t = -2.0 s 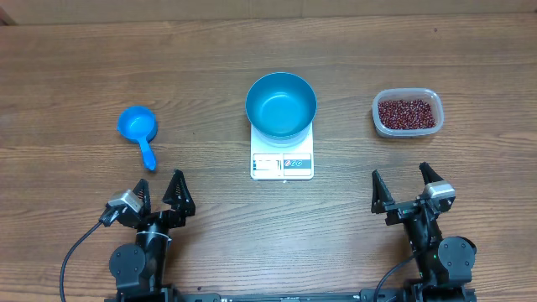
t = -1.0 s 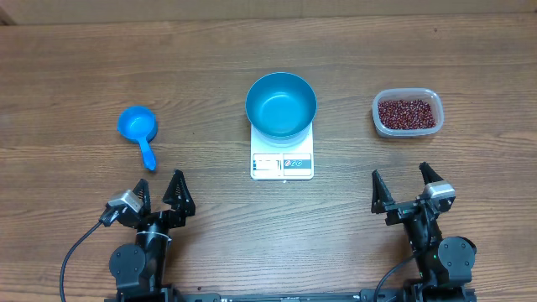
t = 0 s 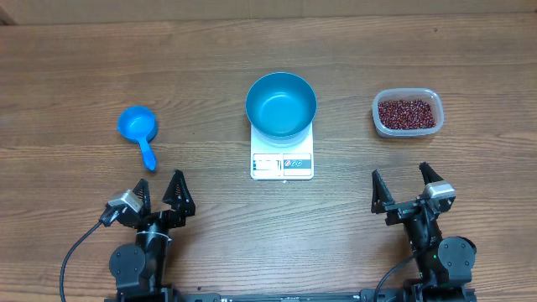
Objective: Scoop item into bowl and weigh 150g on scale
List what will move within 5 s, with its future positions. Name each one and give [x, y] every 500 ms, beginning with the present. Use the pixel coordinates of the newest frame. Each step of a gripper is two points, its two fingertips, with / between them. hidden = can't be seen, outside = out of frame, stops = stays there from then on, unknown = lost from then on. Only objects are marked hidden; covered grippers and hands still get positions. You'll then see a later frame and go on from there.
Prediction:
robot's left gripper: [146, 181]/[179, 172] [146, 181]/[179, 172] [146, 181]/[179, 172] [144, 181]/[176, 172] [146, 182]/[186, 178] [93, 166]/[144, 150] [95, 130]/[144, 113] [116, 142]/[158, 126] [122, 157]/[159, 144] [133, 156]/[169, 141] [133, 152]/[167, 138]

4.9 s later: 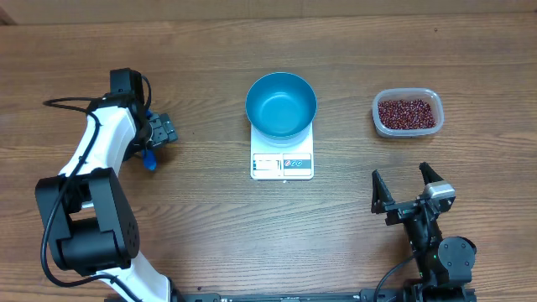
blue measuring scoop: [138, 133] [138, 133] [138, 133] [138, 133] [141, 132] [143, 130] [147, 129] [179, 81] [217, 64] [252, 90] [268, 103]
robot's left gripper: [133, 152]/[167, 138] [134, 150]/[166, 136] [139, 153]/[165, 141] [142, 150]/[162, 141] [145, 149]/[159, 142] [149, 147]/[155, 144] [157, 147]/[162, 145] [173, 90]/[178, 87] [228, 91]/[234, 88] [261, 111]/[266, 106] [274, 124]/[278, 119]
robot's right gripper: [377, 172]/[420, 164] [377, 172]/[420, 164] [377, 172]/[420, 164] [377, 172]/[421, 164] [377, 172]/[420, 164] [377, 172]/[421, 164] [377, 172]/[420, 164] [377, 172]/[420, 164] [377, 172]/[420, 164] [367, 177]/[389, 173] [367, 179]/[369, 180]

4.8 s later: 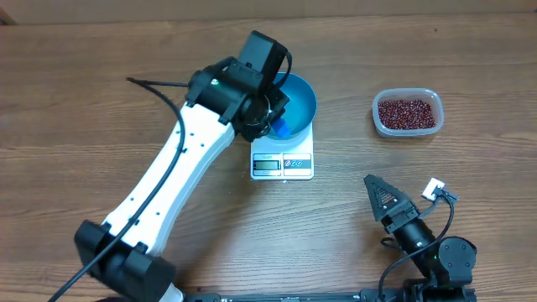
blue measuring scoop: [266, 102] [272, 106] [274, 107] [274, 107] [274, 107] [274, 107] [274, 107] [274, 107] [274, 107] [273, 105] [282, 104]
robot's left gripper: [269, 118]/[273, 113] [277, 126]/[281, 121] [279, 124]/[283, 119] [280, 124]/[283, 119] [281, 124]/[284, 119] [281, 124]/[285, 119] [280, 123]/[284, 118] [281, 123]/[284, 118] [279, 127]/[286, 115] [269, 127]/[305, 98] [237, 100]/[288, 93]
robot's right gripper: [368, 177]/[372, 181] [363, 186]/[368, 178] [351, 165]/[364, 159] [301, 146]/[320, 144] [295, 129]/[306, 130] [290, 129]/[299, 130] [285, 123]/[291, 124] [285, 123]/[287, 124] [286, 125]/[286, 125] [287, 124]/[287, 124] [298, 117]/[298, 117]

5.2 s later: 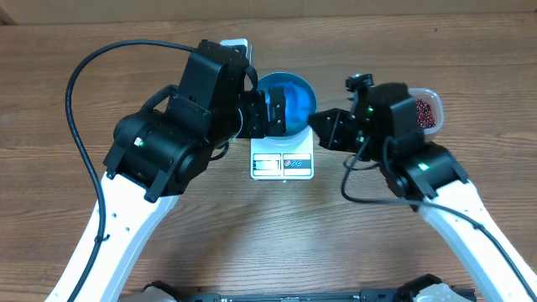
blue measuring scoop: [292, 106] [347, 110] [383, 128] [420, 137] [431, 135] [427, 132] stops
robot's left gripper: [230, 103]/[282, 102] [220, 105]/[273, 107] [223, 107]/[274, 114] [275, 130]/[275, 130] [287, 160]/[287, 160] [285, 156]/[285, 157] [288, 161]/[288, 161] stops
robot's right gripper: [315, 121]/[315, 121] [363, 134]/[363, 134] [393, 158]/[393, 158] [429, 155]/[429, 155] [437, 146]/[437, 146] stops

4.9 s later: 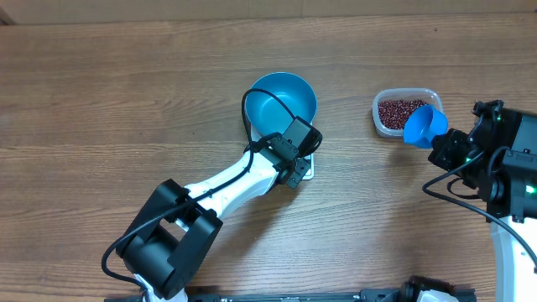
blue measuring scoop: [428, 129] [428, 129] [428, 129] [428, 129] [428, 129] [428, 129] [427, 132] [426, 135] [426, 136] [441, 116] [463, 89]
robot's left gripper: [290, 162]/[290, 162] [289, 162]/[289, 162] [289, 162]/[289, 162] [289, 162]/[289, 162] [289, 163]/[289, 163] [287, 162]/[287, 162] [272, 157]/[272, 157] [249, 159]/[253, 161] [236, 155]/[278, 167] stops
robot's right gripper: [436, 142]/[436, 142] [436, 142]/[436, 142] [436, 142]/[436, 142] [436, 142]/[436, 142] [436, 142]/[436, 142] [436, 142]/[436, 142] [435, 144]/[435, 144] [435, 147]/[435, 147] [434, 148]/[434, 148] [435, 149]/[435, 149] [473, 108]/[474, 108]

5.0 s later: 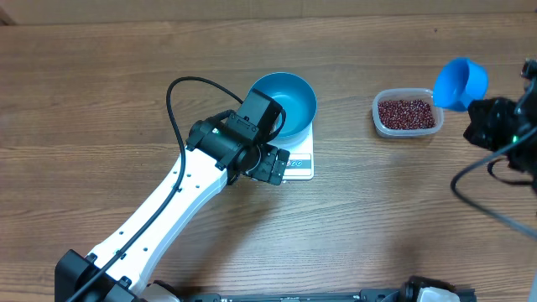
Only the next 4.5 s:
blue measuring scoop: [463, 89] [419, 91] [422, 97] [424, 103] [425, 109] [420, 112] [419, 113] [416, 113] [413, 112] [410, 111]
robot's right gripper: [473, 108]/[474, 108] [415, 88]/[415, 88] [411, 95]/[411, 95] [422, 96]/[422, 96] [418, 102]/[418, 102] [408, 107]/[408, 107] [406, 109]/[406, 109] [417, 107]/[417, 107] [402, 110]/[402, 110] [401, 109]/[401, 109]

